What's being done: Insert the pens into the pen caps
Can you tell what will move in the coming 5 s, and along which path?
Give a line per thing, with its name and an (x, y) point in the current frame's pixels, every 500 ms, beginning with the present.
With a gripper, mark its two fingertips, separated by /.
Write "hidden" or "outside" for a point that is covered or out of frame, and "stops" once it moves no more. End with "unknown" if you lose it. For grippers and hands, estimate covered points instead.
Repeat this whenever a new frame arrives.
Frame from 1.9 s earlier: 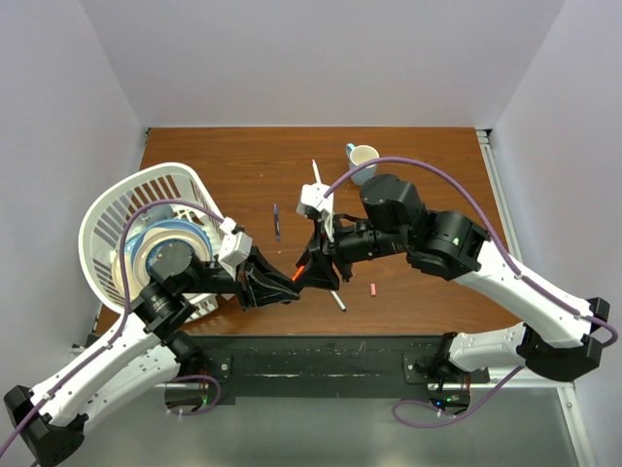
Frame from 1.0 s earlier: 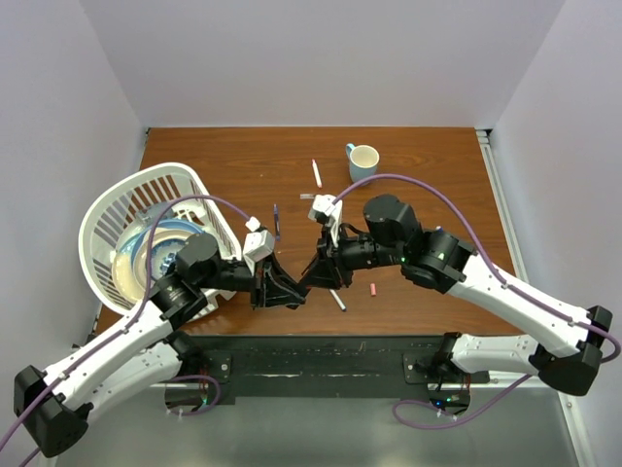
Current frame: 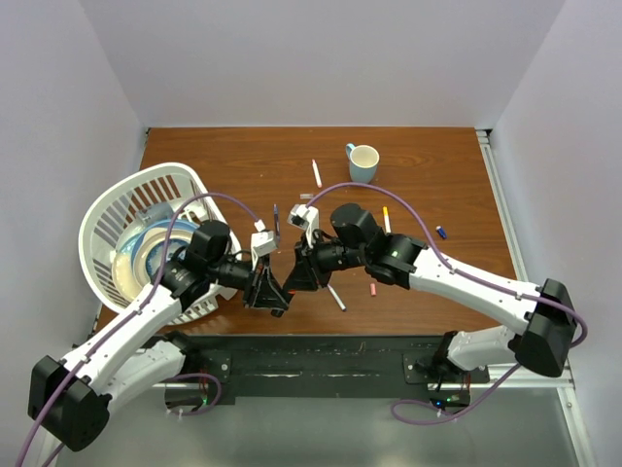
orange highlighter cap: (291, 289) (284, 286) (280, 286) (277, 285) (270, 260) (265, 247) (260, 235) (252, 229) stops
black highlighter body: (281, 305) (278, 304) (277, 304) (276, 303) (275, 283) (273, 269) (271, 256) (265, 251) stops
robot's left gripper: (290, 299)/(290, 301) (286, 296)/(286, 298) (284, 299)/(284, 301) (282, 300)/(282, 303) (283, 280)/(282, 283) (281, 262)/(281, 265) (278, 249)/(278, 253) (273, 241)/(273, 245) stops
robot's right gripper: (283, 293)/(285, 290) (275, 289)/(277, 286) (269, 291)/(270, 288) (265, 291)/(266, 288) (252, 274)/(260, 263) (261, 242)/(278, 225) (286, 272)/(296, 249) (270, 275)/(274, 257) (257, 268)/(259, 257) (255, 270)/(256, 262) (257, 270)/(258, 264)

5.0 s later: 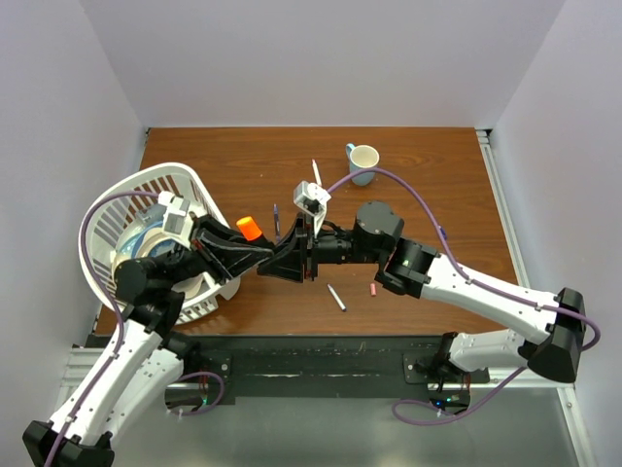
orange highlighter cap: (249, 229) (250, 232) (250, 238) (251, 243) (253, 244) (254, 241) (253, 239) (250, 237) (248, 234) (248, 227) (249, 218)
black highlighter body: (264, 250) (266, 252) (268, 257) (271, 263) (271, 264) (271, 261) (269, 259) (266, 256) (265, 253) (265, 244) (266, 235)
robot's left gripper: (273, 243)/(273, 247) (267, 223)/(271, 256) (263, 219)/(267, 253) (262, 217)/(266, 242) (265, 231)/(265, 234) (267, 230)/(267, 233) (266, 231)/(267, 234) (263, 230)/(263, 233) (261, 229)/(262, 231) (264, 224)/(265, 226) (265, 212)/(266, 215)
robot's right gripper: (257, 270)/(258, 264) (263, 271)/(263, 267) (264, 277)/(264, 273) (268, 285)/(268, 281) (267, 283)/(267, 279) (263, 279)/(264, 275) (268, 273)/(269, 270) (265, 271)/(265, 268) (265, 268)/(265, 265) (266, 264)/(265, 261) (267, 251)/(266, 248)

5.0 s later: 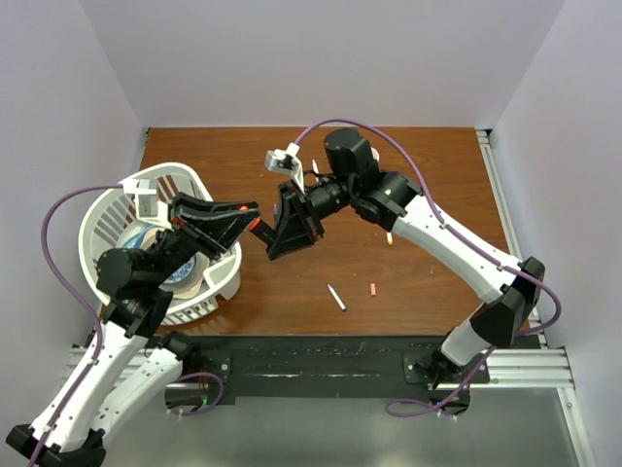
orange highlighter cap: (249, 217) (257, 206) (265, 195) (313, 197) hidden hidden hidden hidden (366, 214) stops
black highlighter body: (266, 234) (274, 224) (281, 214) (321, 216) hidden (366, 232) stops
robot's left gripper: (265, 212)/(266, 215) (267, 208)/(269, 211) (281, 188)/(287, 196) (251, 171)/(275, 191) (238, 215)/(270, 224) (235, 233)/(266, 243) (231, 231)/(262, 242) (229, 230)/(261, 241) (221, 228)/(254, 239) stops
robot's right gripper: (267, 250)/(266, 248) (267, 245)/(267, 242) (273, 236)/(272, 233) (312, 240)/(315, 238) (359, 240)/(362, 239) (364, 236)/(367, 236) (363, 239)/(370, 238) (365, 234)/(375, 233) (330, 181)/(341, 179) (316, 179)/(326, 177) (317, 178)/(322, 177)

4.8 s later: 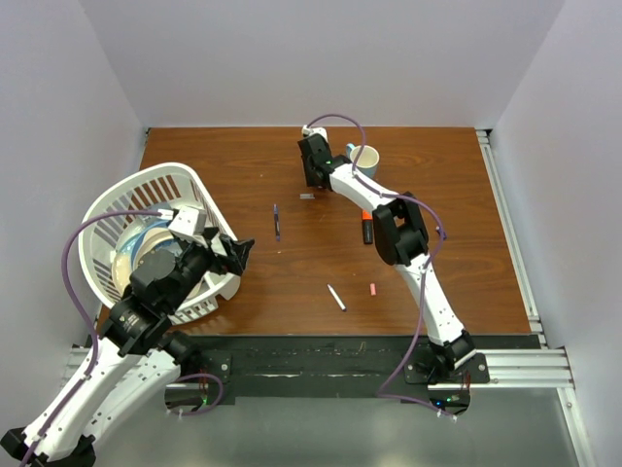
white pen with pink tip: (317, 173) (331, 205) hidden (319, 228) (315, 224) (310, 223) (306, 224) (292, 228) (290, 252) (295, 260) (301, 260)
robot's left gripper: (219, 228)/(252, 239) (222, 229)/(254, 240) (242, 236)/(271, 244) (264, 231)/(289, 233) (290, 224)/(308, 225) (304, 221)/(318, 223) (319, 220)/(319, 220) (301, 221)/(302, 222) (300, 256)/(301, 258) (307, 261)/(308, 263) (310, 259)/(311, 261)
robot's right gripper: (315, 178)/(323, 177) (333, 200)/(335, 200) (335, 243)/(338, 243) (321, 237)/(323, 237) (316, 235)/(318, 235) (311, 234)/(313, 234) (308, 235)/(312, 234) (347, 260)/(355, 261) (329, 246)/(343, 243) (301, 235)/(311, 231) (302, 242)/(303, 242)

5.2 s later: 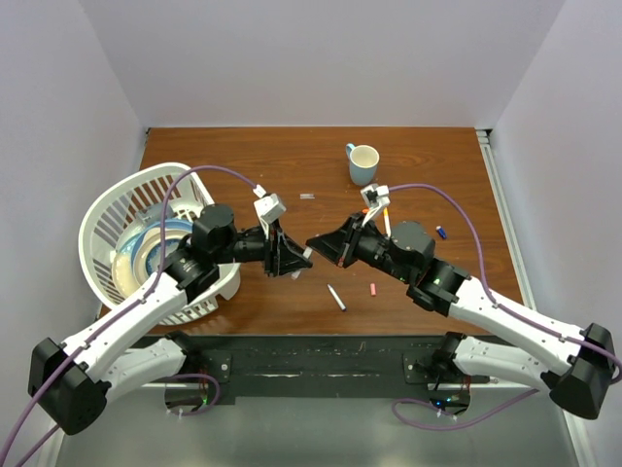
white pen with pink tip: (303, 259) (303, 248) (287, 233) (268, 222) (266, 222) (266, 221) stops
robot's left gripper: (309, 256)/(312, 263) (311, 263)/(311, 264) (284, 244)/(286, 245) (268, 234)/(270, 235) stops
robot's right gripper: (309, 240)/(309, 240) (310, 237)/(313, 236) (344, 251)/(356, 251) (373, 279)/(385, 280) (364, 278)/(378, 279) (355, 280)/(367, 281) (351, 285)/(361, 285) (359, 291)/(362, 291) (375, 295)/(376, 295) (372, 281)/(374, 281) (363, 276)/(373, 277)

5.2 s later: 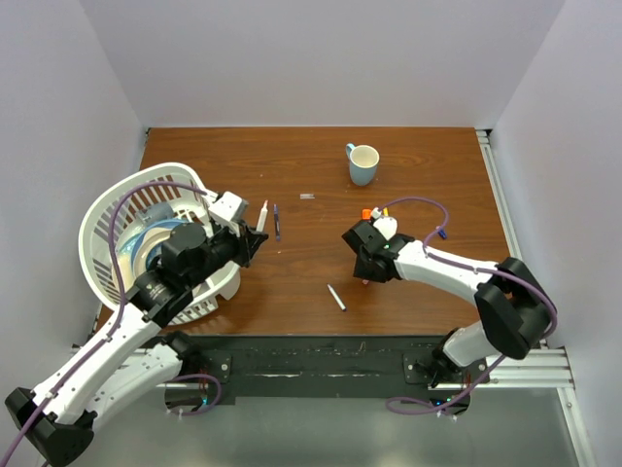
white pen with pink tip: (261, 220) (261, 221) (261, 221) (270, 228) (283, 237) (295, 242) (304, 246) stops
small pink pen cap: (366, 280) (366, 280) (366, 280) hidden hidden (342, 250) (331, 224) (323, 217) (317, 217) (312, 217) (309, 220)
robot's left gripper: (264, 232)/(265, 233) (263, 233)/(265, 234) (264, 233)/(265, 234) (268, 236)/(270, 237) (284, 250)/(286, 251) (300, 259)/(301, 259) (309, 256)/(310, 257) stops
robot's right gripper: (361, 272)/(371, 274) (365, 273)/(373, 275) (365, 273)/(371, 276) (362, 271)/(365, 272) (352, 267)/(354, 267) (343, 244)/(346, 244) (332, 218)/(334, 218) (324, 211)/(326, 211) (318, 210)/(320, 211) (313, 210)/(315, 210) (309, 213)/(311, 213)

